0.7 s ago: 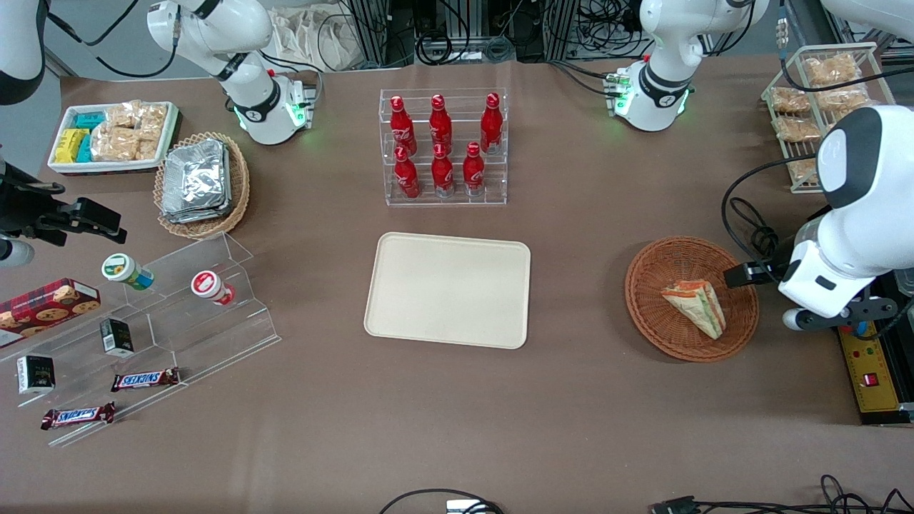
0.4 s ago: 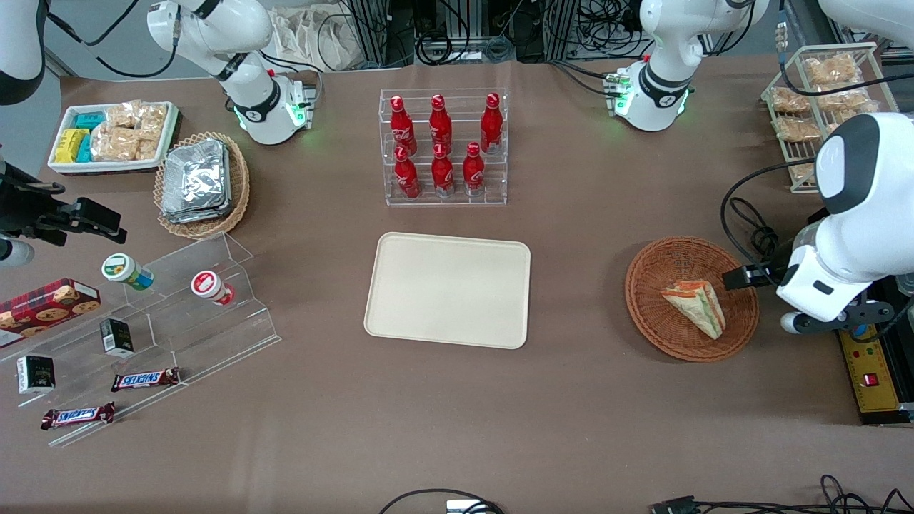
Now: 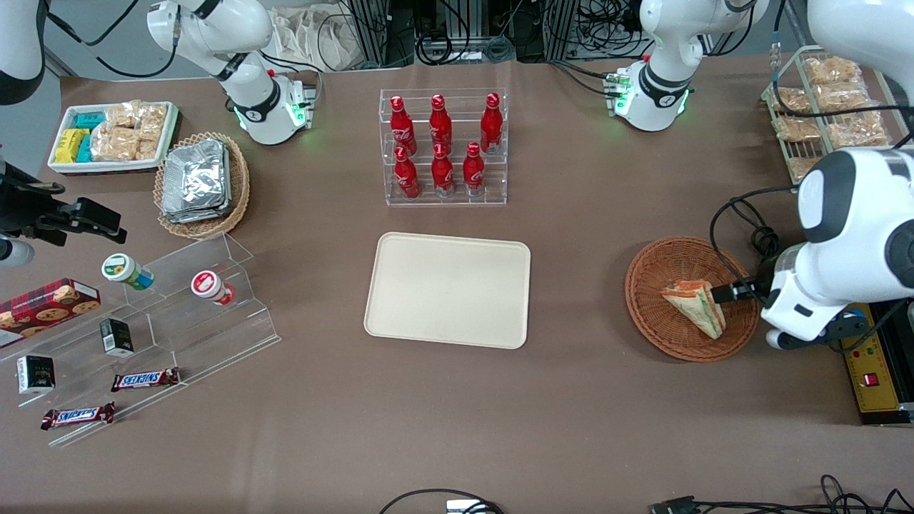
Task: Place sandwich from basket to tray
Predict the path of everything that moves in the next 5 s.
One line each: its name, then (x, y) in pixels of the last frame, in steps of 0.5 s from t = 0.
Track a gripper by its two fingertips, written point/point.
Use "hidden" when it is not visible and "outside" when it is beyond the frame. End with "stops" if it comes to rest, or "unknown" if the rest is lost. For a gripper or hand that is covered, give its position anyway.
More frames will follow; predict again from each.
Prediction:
wrapped triangular sandwich: (695, 306) (695, 306) (695, 306) (695, 306) (696, 308) (690, 307) hidden hidden hidden hidden (496, 300)
gripper: (720, 294)/(769, 282) (694, 313)/(728, 287) (683, 309)/(713, 284) (689, 310)/(719, 285) (694, 309)/(708, 297) (698, 304)/(704, 300) (599, 284)/(606, 283) (502, 283)/(509, 284) (498, 290)/(505, 291) (492, 290)/(512, 293) (509, 281)/(551, 285)

